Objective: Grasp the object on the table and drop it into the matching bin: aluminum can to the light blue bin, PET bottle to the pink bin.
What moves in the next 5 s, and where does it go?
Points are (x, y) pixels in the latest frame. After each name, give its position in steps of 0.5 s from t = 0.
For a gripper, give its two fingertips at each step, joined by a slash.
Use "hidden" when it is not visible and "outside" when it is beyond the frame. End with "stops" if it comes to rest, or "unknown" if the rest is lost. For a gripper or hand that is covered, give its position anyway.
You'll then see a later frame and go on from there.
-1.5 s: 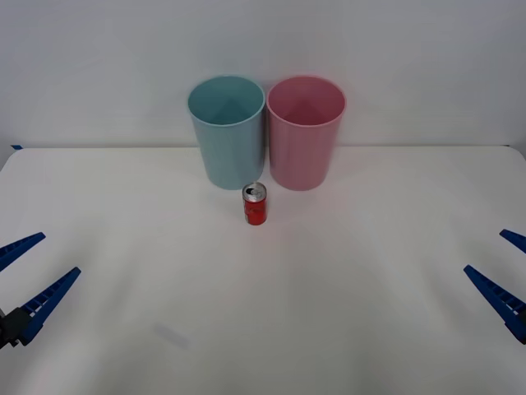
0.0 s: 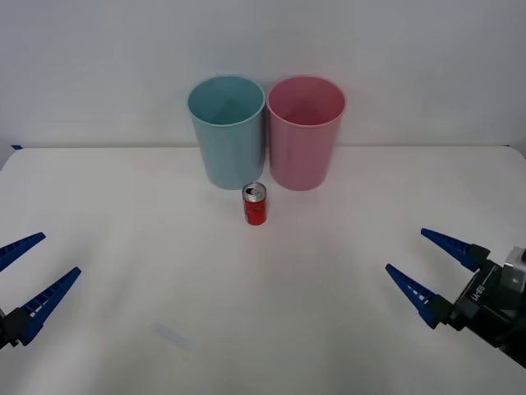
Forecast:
robot's right gripper: (393, 265)/(424, 233) (353, 254)/(388, 224) (320, 250)/(359, 221) (292, 247)/(333, 223) (270, 238)/(311, 216) (264, 233)/(303, 211) (260, 226)/(298, 204) (242, 227)/(280, 204) (236, 216)/(274, 194) (237, 206)/(274, 185) (246, 203)/(267, 192)

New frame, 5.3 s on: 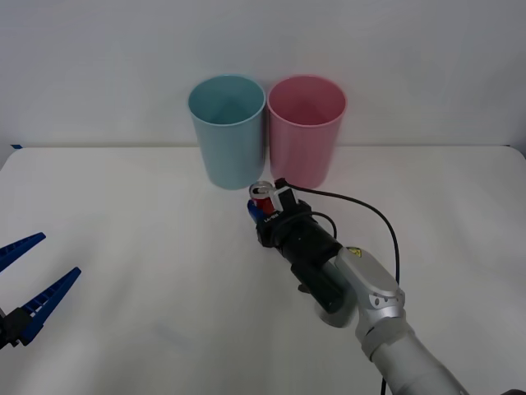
red aluminum soda can: (262, 202) (251, 199) (270, 202) (288, 199) (293, 174) (279, 131) (259, 89) (241, 62) (230, 53) (227, 53) hidden
robot's right gripper: (254, 199)/(260, 196) (243, 192)/(246, 191) (261, 199)/(264, 198) (278, 191)/(281, 190) (284, 166)/(287, 164) (268, 120)/(271, 118) (246, 78)/(250, 76) (228, 49)/(231, 48) (218, 42)/(222, 41) (215, 43)/(223, 42) (194, 47)/(240, 35)

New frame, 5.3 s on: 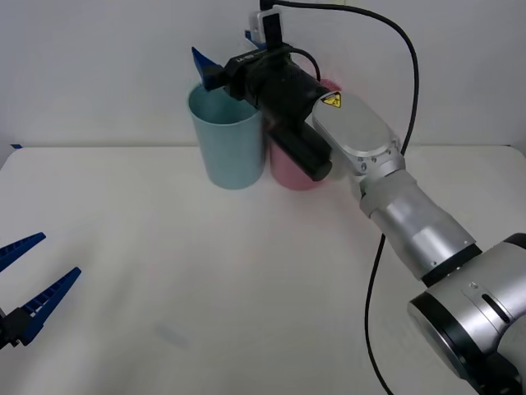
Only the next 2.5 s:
robot's right gripper: (195, 47)/(243, 33) (213, 80)/(260, 56) (262, 161)/(303, 124) (318, 222)/(352, 174) (384, 262)/(416, 211) (431, 277)/(461, 231)

